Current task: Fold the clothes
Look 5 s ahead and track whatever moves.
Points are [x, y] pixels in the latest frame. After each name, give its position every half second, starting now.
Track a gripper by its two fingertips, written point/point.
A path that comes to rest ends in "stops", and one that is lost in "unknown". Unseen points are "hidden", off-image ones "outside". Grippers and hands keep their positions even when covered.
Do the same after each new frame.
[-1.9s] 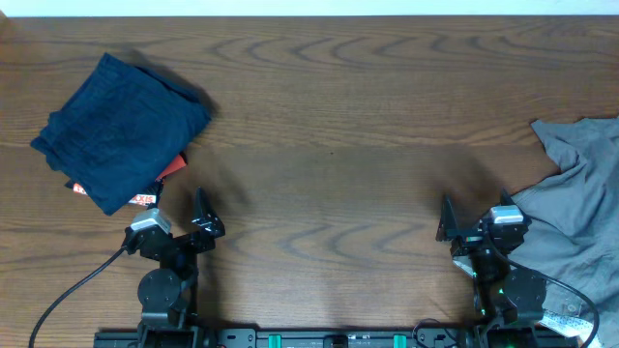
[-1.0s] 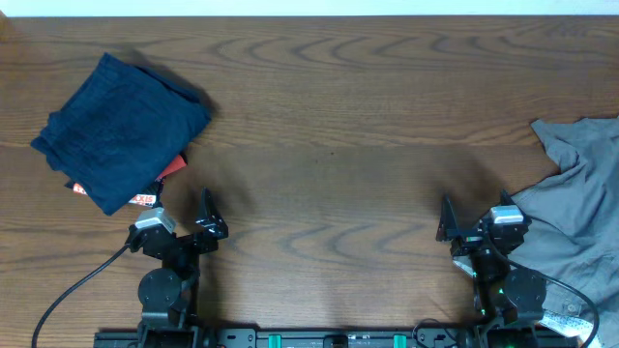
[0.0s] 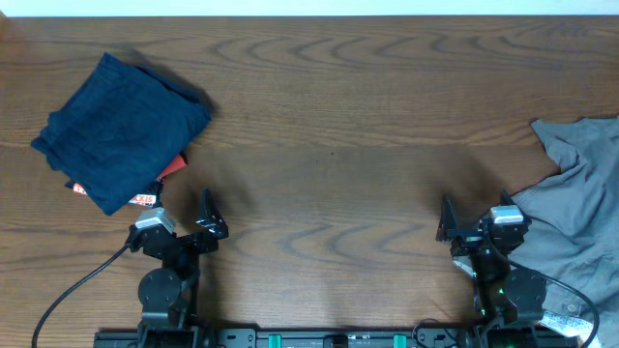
grey shorts: [571, 232] [571, 232] [571, 232] [571, 232] [571, 232] [571, 232] [551, 204] [545, 197] [546, 197] [545, 194] [549, 184]
robot's left gripper: [158, 204]/[204, 192] [158, 204]/[204, 192] [162, 207]/[208, 194] [155, 211]/[206, 195] [170, 201]/[188, 196] [173, 201]/[189, 196] [173, 175]/[188, 170] [187, 172]/[204, 167] [191, 177]/[214, 171] stops
robot's right gripper: [445, 196]/[498, 192] [444, 196]/[497, 191] [438, 202]/[488, 198] [443, 199]/[494, 202] [478, 216]/[493, 222] [472, 248]/[489, 259] [408, 182]/[408, 182] [374, 193]/[385, 194] [416, 216]/[438, 220] [432, 205]/[432, 205] [449, 154]/[449, 154]

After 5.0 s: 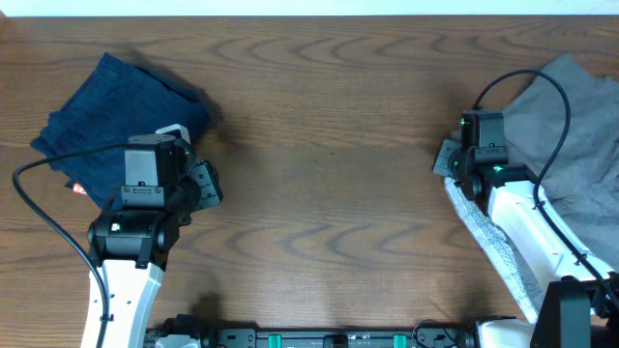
grey shorts: [549, 184] [463, 165] [436, 161] [434, 159] [432, 158] [398, 144] [381, 137] stops
robot's left gripper: [192, 177]/[214, 171] [191, 162]/[214, 155] [224, 159]/[255, 153] [263, 156]/[291, 150] [284, 134]/[285, 134] [230, 78]/[259, 60] [229, 190]/[267, 167] [257, 245]/[294, 215] [295, 257]/[321, 223] [301, 243]/[316, 220] [291, 236]/[294, 232]
robot's right gripper: [449, 154]/[449, 154] [336, 128]/[345, 128] [396, 164]/[441, 173] [457, 190]/[504, 211] [459, 198]/[506, 220] [459, 195]/[506, 217] [492, 195]/[531, 230] [507, 208]/[540, 247] [506, 207]/[540, 245] [505, 209]/[539, 248] [507, 204]/[540, 242]

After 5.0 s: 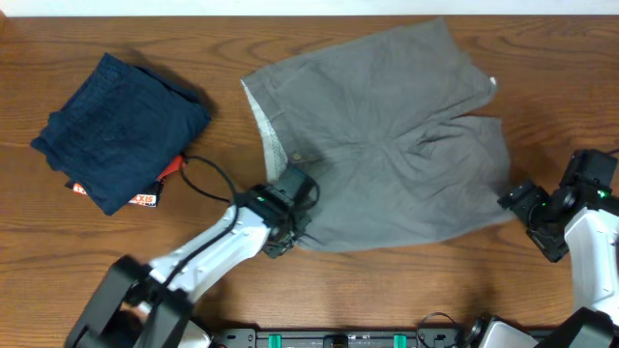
grey shorts: [378, 141] [372, 149] [367, 157] [361, 157] [355, 149] [348, 146] [340, 145] [341, 145] [360, 189] [360, 194] [355, 190]
robot's left gripper: [291, 236]/[294, 232] [283, 238]/[286, 235] [276, 245]/[278, 244] [260, 228]/[261, 228] [229, 164]/[230, 163] [226, 140]/[227, 139] [206, 121]/[217, 104] [241, 177]/[253, 165] [258, 238]/[259, 237] [253, 194]/[263, 188] [231, 160]/[239, 152]
robot's right gripper: [507, 204]/[540, 242] [483, 215]/[505, 244] [485, 243]/[485, 243] [539, 197]/[539, 197] [488, 92]/[488, 92] [433, 68]/[433, 68] [429, 83]/[433, 84] [421, 144]/[423, 144] [444, 189]/[444, 189] [435, 148]/[441, 150] [424, 115]/[433, 118]

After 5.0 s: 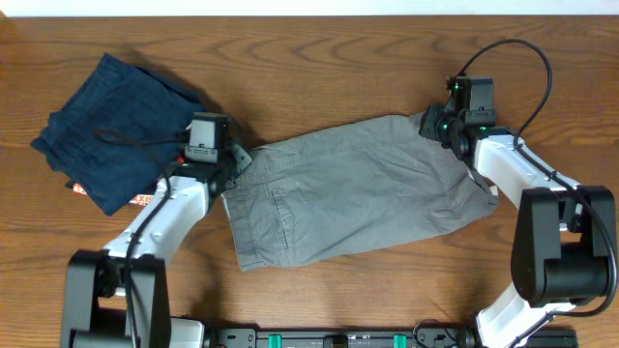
grey shorts: [355, 189] [357, 189] [362, 186] [353, 183] [326, 179] [335, 182] [347, 182] [360, 186] [363, 190] [362, 192] [357, 200]
robot's left gripper: [231, 161]/[239, 154] [216, 220]/[241, 196] [242, 230]/[259, 213] [248, 219]/[249, 218] [241, 159]/[242, 158] [269, 148]/[270, 147] [293, 154]/[294, 153] [369, 160]/[370, 160] [356, 146]/[371, 141] [306, 111]/[322, 107] [305, 168]/[322, 165]
robot's right gripper: [424, 117]/[433, 120] [425, 153]/[443, 157] [391, 175]/[409, 176] [379, 199]/[384, 199] [314, 213]/[317, 213] [305, 211]/[314, 209] [408, 202]/[418, 202] [410, 214]/[420, 215] [426, 205]/[440, 208] [395, 179]/[409, 180] [378, 238]/[391, 240]

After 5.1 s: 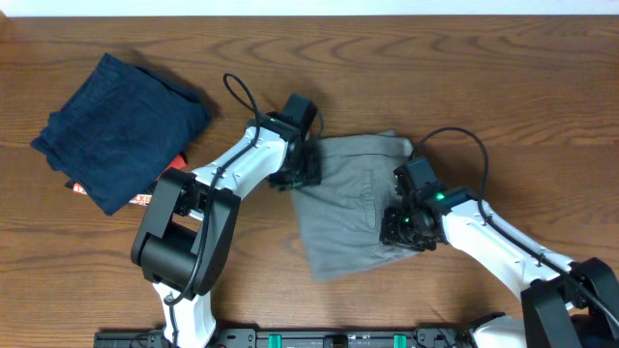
grey shorts: [356, 202] [373, 199] [374, 199] [382, 203] [310, 173] [163, 109] [131, 119] [130, 127] stops
robot's left gripper: [297, 188]/[315, 185] [294, 220]/[317, 214] [297, 160]/[338, 160] [340, 183]/[362, 183] [324, 165]/[326, 165] [123, 87]/[125, 86] [67, 144]/[87, 124] [24, 164]/[48, 118] [164, 139]/[209, 119] [185, 188]/[238, 183] [148, 232]/[207, 230]
robot's right gripper: [383, 237]/[396, 240] [417, 176]/[432, 180] [413, 180]/[433, 184] [413, 182]/[433, 186] [418, 180]/[441, 185] [426, 180]/[450, 184] [425, 181]/[448, 186] [423, 180]/[450, 185] [417, 161]/[462, 164] [431, 172]/[480, 177] [455, 215]/[507, 224]

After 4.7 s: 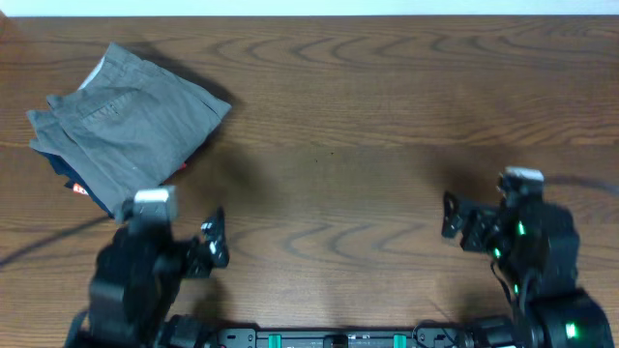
robot's left gripper: [163, 212]/[221, 210] [146, 234]/[206, 231] [146, 234]/[206, 231] [146, 234]/[206, 231] [147, 234]/[206, 231] [147, 234]/[206, 231] [137, 242]/[196, 233] [152, 222]/[202, 209] [155, 204]/[202, 192] stops
robot's right gripper: [447, 195]/[499, 202] [454, 231]/[506, 241] [454, 242]/[506, 252] [452, 204]/[505, 205] [443, 195]/[496, 192] stops

